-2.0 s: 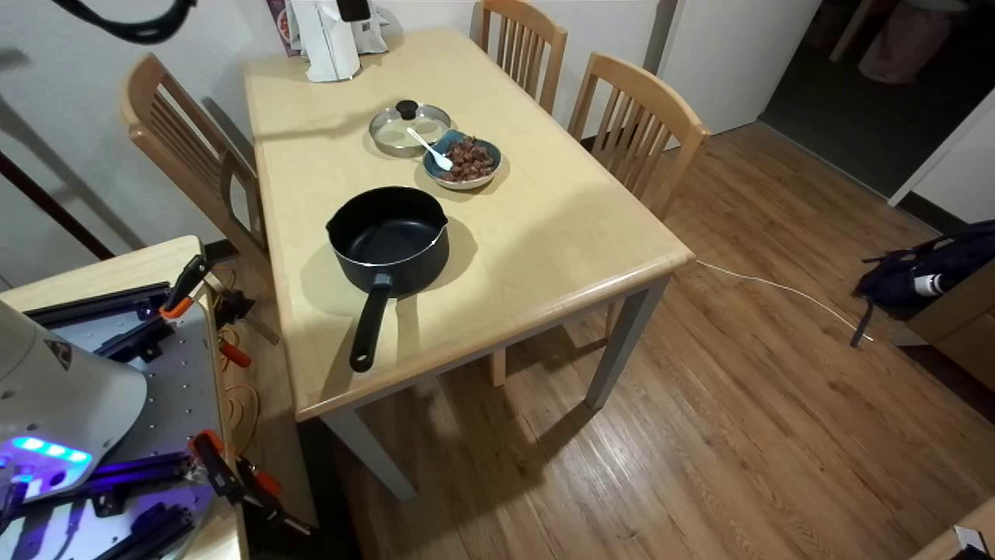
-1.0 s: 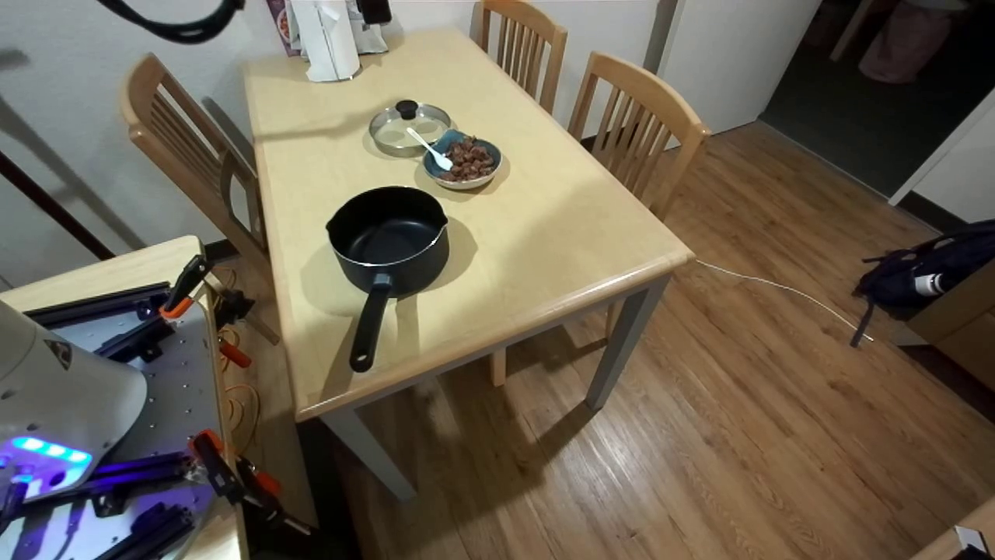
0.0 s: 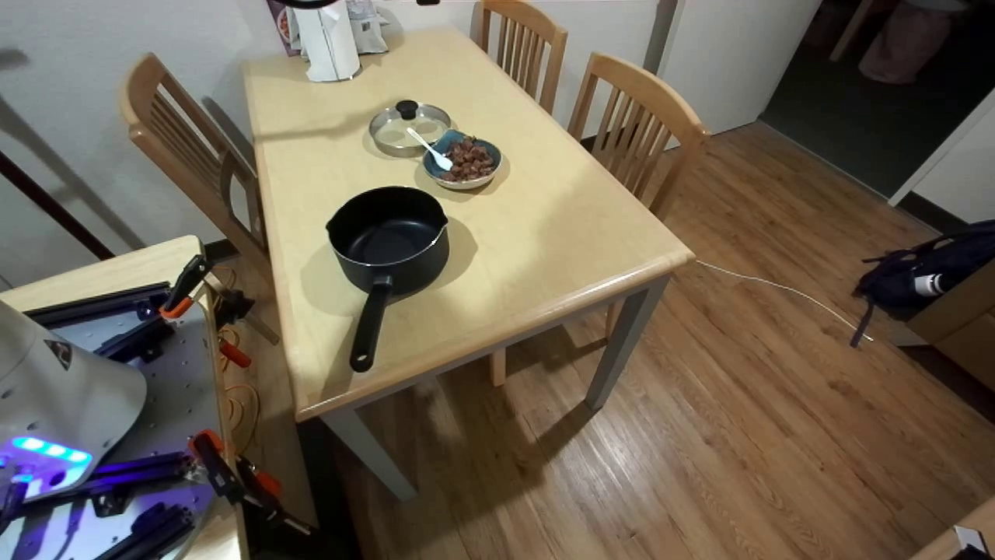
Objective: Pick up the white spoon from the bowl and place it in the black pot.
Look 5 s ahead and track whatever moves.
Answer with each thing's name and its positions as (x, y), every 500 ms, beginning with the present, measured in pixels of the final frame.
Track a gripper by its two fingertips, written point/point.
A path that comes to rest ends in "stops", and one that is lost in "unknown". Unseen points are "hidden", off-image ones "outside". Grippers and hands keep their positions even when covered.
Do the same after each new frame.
gripper: (428, 4)/outside (469, 29)/(416, 24) (477, 56)/(419, 52) (505, 64)/(448, 69) (508, 50)/(457, 61) (502, 42)/(457, 57) (465, 73)/(432, 84) (433, 85)/(403, 86) (440, 103)/(413, 109) (428, 111)/(405, 120) (430, 120)/(404, 128)

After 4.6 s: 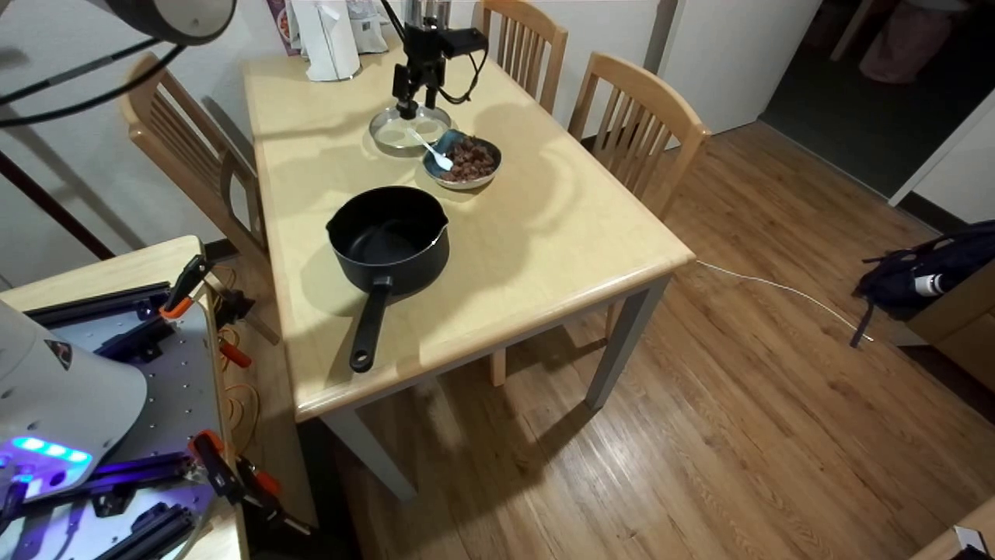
gripper: (430, 109)/(407, 118) (427, 125)/(401, 133) (421, 130)/(398, 135) (425, 128)/(397, 135) (427, 128)/(400, 135) (427, 130)/(400, 137) (427, 143)/(402, 151) (425, 144)/(411, 150) (421, 139)/(419, 140) (424, 132)/(416, 136) (423, 140)/(406, 149)

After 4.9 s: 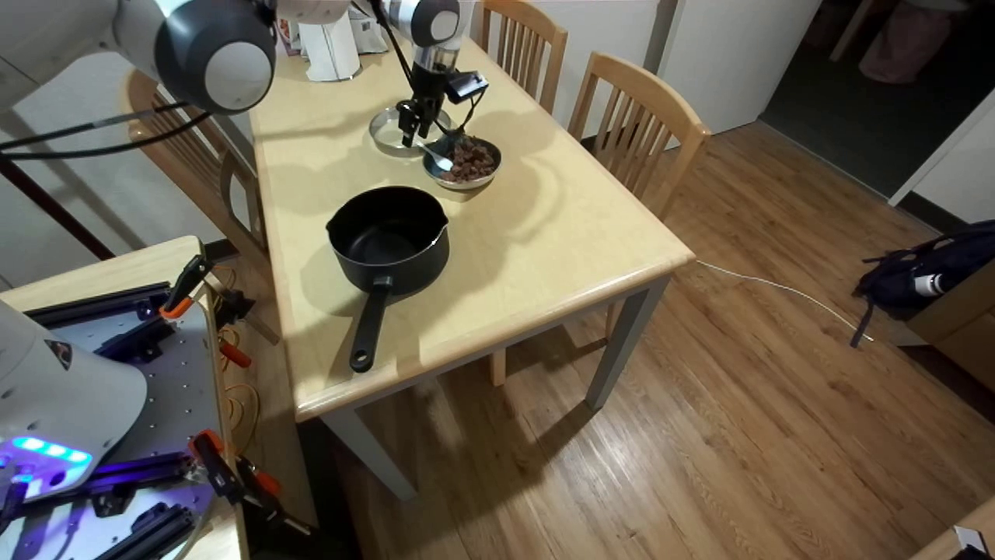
gripper: (422, 138)/(408, 146) (420, 145)/(406, 153) (413, 150)/(410, 152) (409, 152)/(408, 153) (410, 132)/(409, 132) (415, 104)/(414, 105) (419, 91)/(416, 93) (442, 109)/(425, 116) (461, 113)/(430, 123) (466, 119)/(432, 126) (461, 145)/(426, 145)

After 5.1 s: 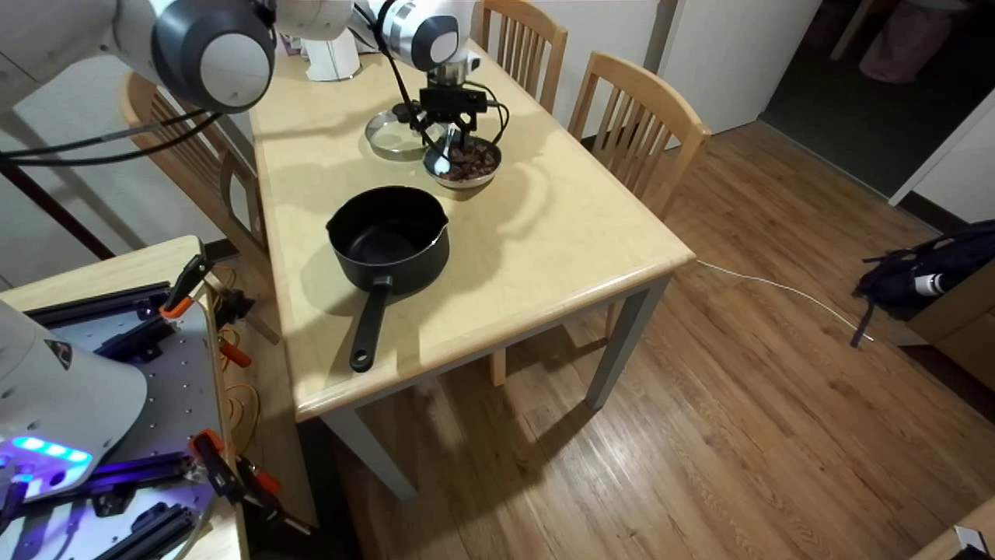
white spoon: (445, 156) (446, 152) (448, 149) (449, 145) (450, 141) (448, 136) (425, 124) (402, 112) (387, 105) (394, 115) (400, 126)
gripper: (461, 145)/(426, 144) (466, 139)/(430, 138) (464, 133)/(437, 132) (452, 134)/(443, 134) (451, 131)/(446, 131) (454, 127)/(450, 127) (448, 108)/(444, 108) (422, 93)/(417, 94) (375, 101)/(369, 100) (398, 110)/(393, 111) (399, 114)/(394, 115)

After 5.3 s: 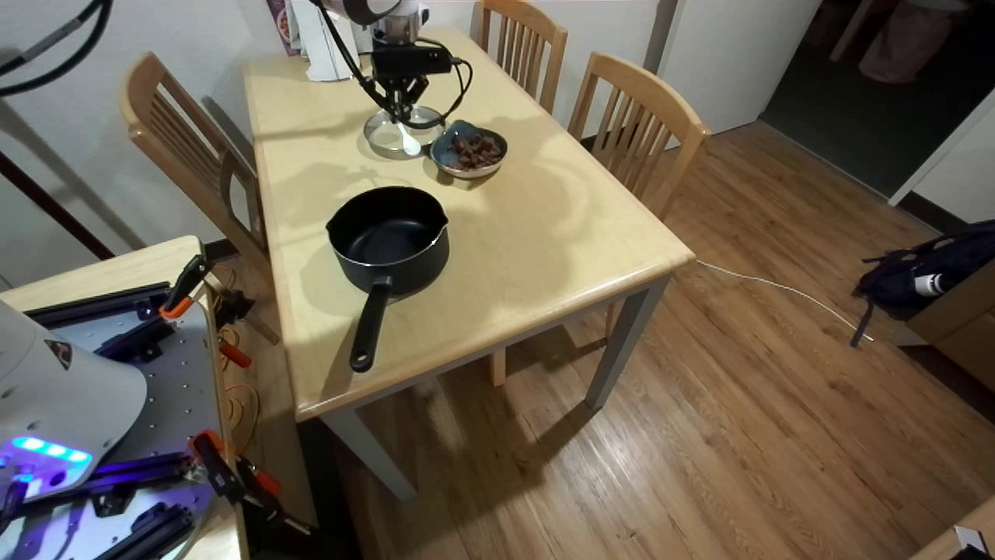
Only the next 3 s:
white spoon: (404, 132) (371, 136) (372, 141) (371, 149) (377, 178) (386, 211) (395, 244)
gripper: (400, 120)/(395, 121) (374, 132)/(368, 132) (371, 125)/(365, 126) (371, 130)/(364, 131) (363, 159)/(357, 159) (363, 155)/(355, 156) (380, 146)/(349, 149)

